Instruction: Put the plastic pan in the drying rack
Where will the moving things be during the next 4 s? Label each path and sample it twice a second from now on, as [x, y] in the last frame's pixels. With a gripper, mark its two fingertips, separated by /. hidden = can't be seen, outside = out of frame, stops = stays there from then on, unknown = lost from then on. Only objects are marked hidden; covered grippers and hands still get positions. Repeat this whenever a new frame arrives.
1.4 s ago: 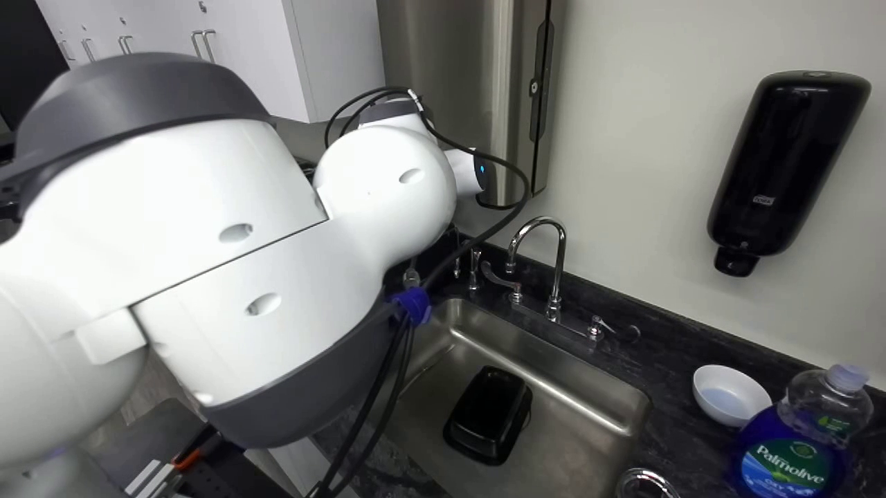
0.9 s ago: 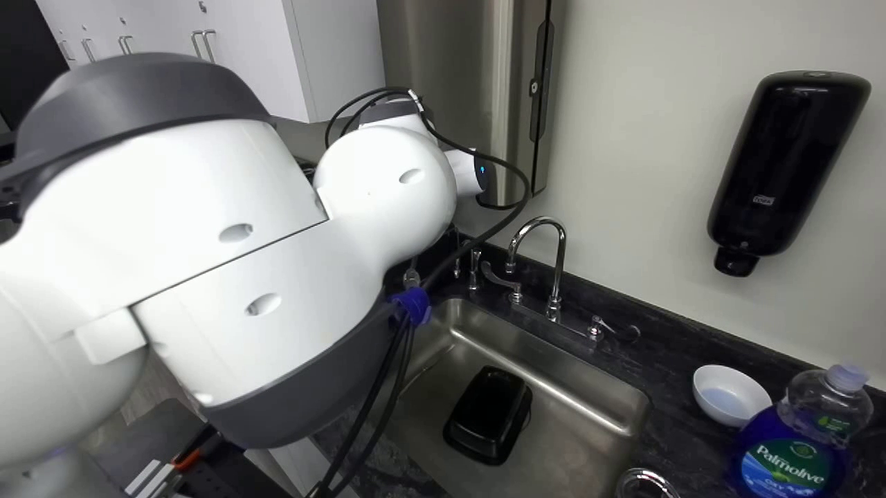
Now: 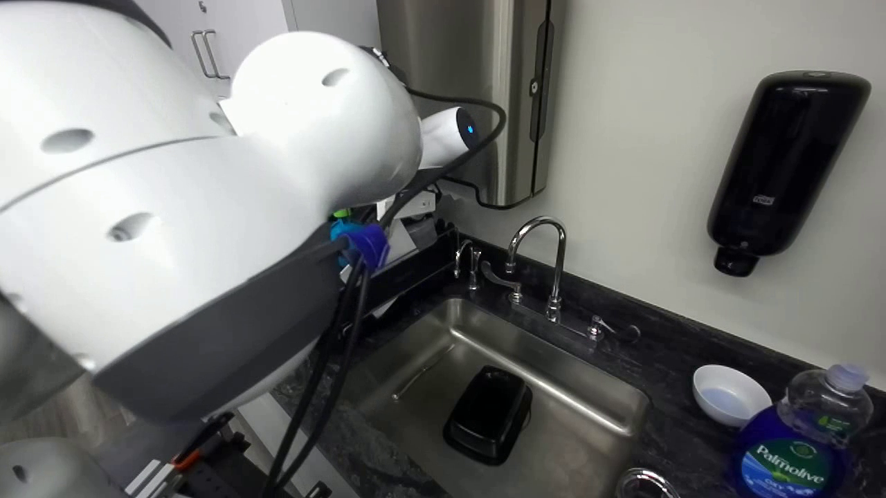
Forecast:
gripper: [364, 184]/[331, 189] [347, 170]/[309, 180] [340, 168]/[299, 184] [359, 169]/[315, 190] [400, 182]/[354, 200] [417, 229]/[369, 239] [412, 257]/[369, 253] [385, 276]/[346, 264] [379, 283]/[340, 268]

